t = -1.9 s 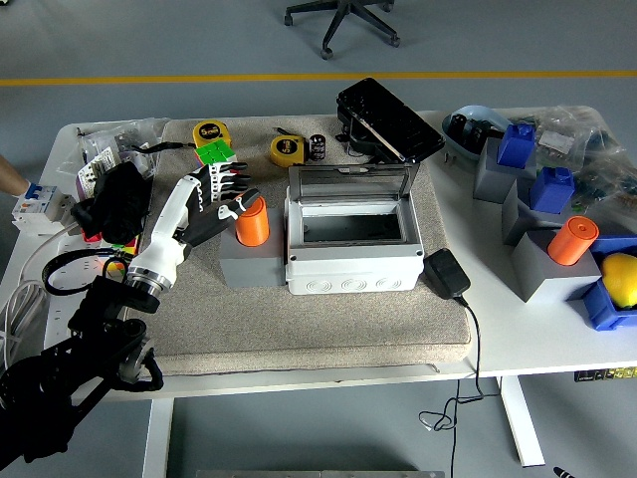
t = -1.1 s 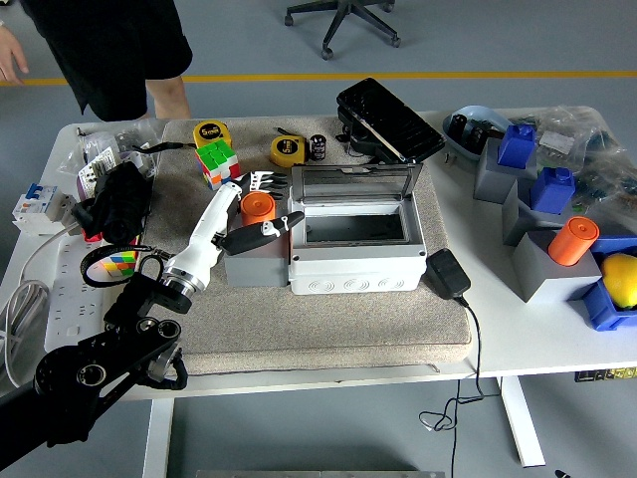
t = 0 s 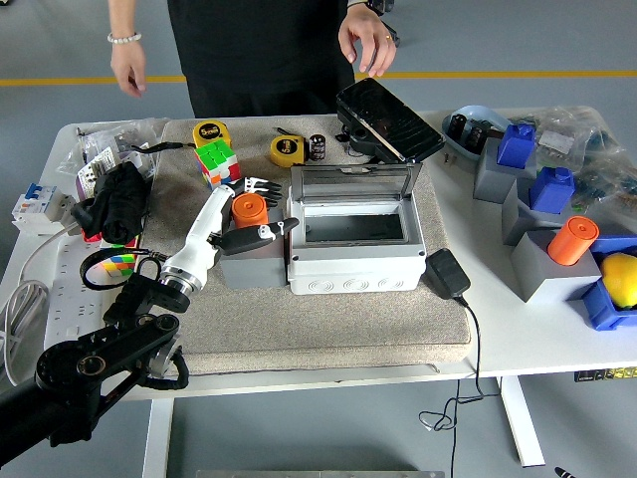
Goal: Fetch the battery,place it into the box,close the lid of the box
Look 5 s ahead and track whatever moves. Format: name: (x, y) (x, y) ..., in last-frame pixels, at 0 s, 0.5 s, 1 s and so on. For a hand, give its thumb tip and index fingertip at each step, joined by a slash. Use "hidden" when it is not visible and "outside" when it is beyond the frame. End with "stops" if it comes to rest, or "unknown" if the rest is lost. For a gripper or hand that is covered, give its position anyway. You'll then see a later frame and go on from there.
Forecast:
orange cylindrical battery: (251, 221) (251, 221) (245, 224) (243, 222) (250, 211) (309, 211) (361, 221) (367, 220) (360, 218) (321, 227) (323, 226)
left robot hand: (298, 221)/(281, 186) (296, 226)/(279, 189) (296, 223)/(273, 200) (295, 215)/(266, 198) (306, 203)/(273, 189) (369, 234)/(339, 196) (409, 261)/(402, 206) (421, 260)/(413, 204) (417, 255)/(412, 198) (423, 252)/(418, 210) (445, 224)/(438, 178)
human hand on the left: (142, 90)/(137, 97) (178, 73)/(174, 82) (166, 80)/(162, 88) (181, 88)/(178, 96) (188, 95)/(185, 104) (186, 101)/(183, 110) stops
human hand on the right: (351, 61)/(362, 71) (335, 137)/(349, 164) (332, 157)/(353, 185) stops

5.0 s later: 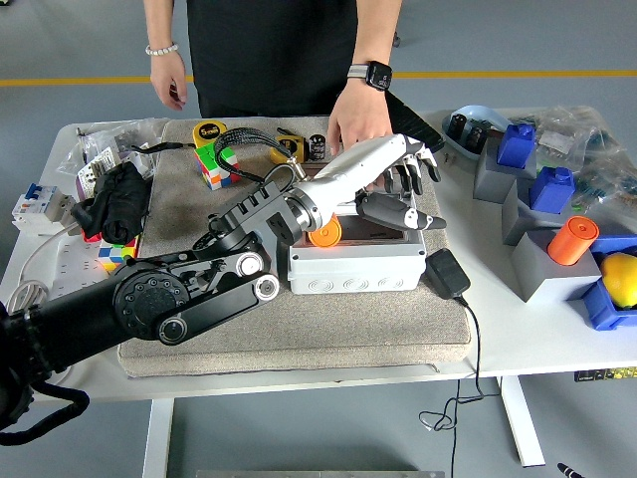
orange cylindrical battery: (323, 226) (323, 226) (323, 226) hidden (360, 234) (360, 234) (360, 234) hidden hidden (361, 240) (358, 239)
transparent box lid: (354, 181) (354, 181) (354, 181) (354, 181) (354, 181) (354, 181) (355, 187) (356, 216) (356, 228) (354, 227) (351, 225)
left robot hand: (445, 224)/(438, 178) (364, 203)/(346, 172) (323, 244)/(303, 205) (388, 236)/(371, 207) (411, 168)/(398, 141) (389, 170)/(370, 127) (395, 214)/(377, 177) (407, 241)/(384, 208) (351, 158)/(333, 140) (241, 73)/(233, 71) (136, 84)/(137, 85)
human hand on the left: (183, 101)/(180, 110) (185, 101)/(182, 110) (186, 101)/(183, 110) (185, 101)/(182, 110) (186, 101)/(183, 110) (185, 101)/(182, 110) (186, 103)/(183, 112) (186, 102)/(184, 111) (189, 85)/(187, 94) (198, 60)/(195, 67) outside
human hand on the right: (333, 153)/(351, 186) (333, 153)/(352, 186) (333, 152)/(351, 186) (333, 152)/(351, 186) (333, 153)/(351, 185) (333, 154)/(351, 185) (332, 152)/(351, 182) (333, 157)/(348, 189) (364, 174)/(379, 200) (396, 189)/(412, 210) (338, 128)/(352, 151)

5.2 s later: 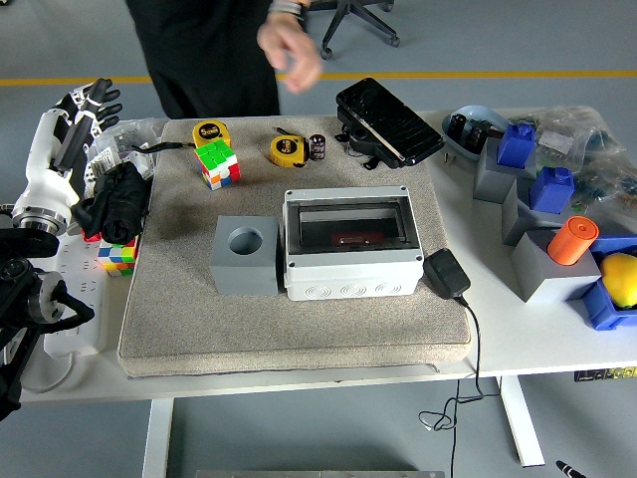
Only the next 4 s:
left robot hand: (105, 81)/(110, 83) (78, 79)/(87, 86) (70, 82)/(76, 86) (66, 79)/(73, 84) (63, 77)/(71, 82) (58, 74)/(65, 79) stops

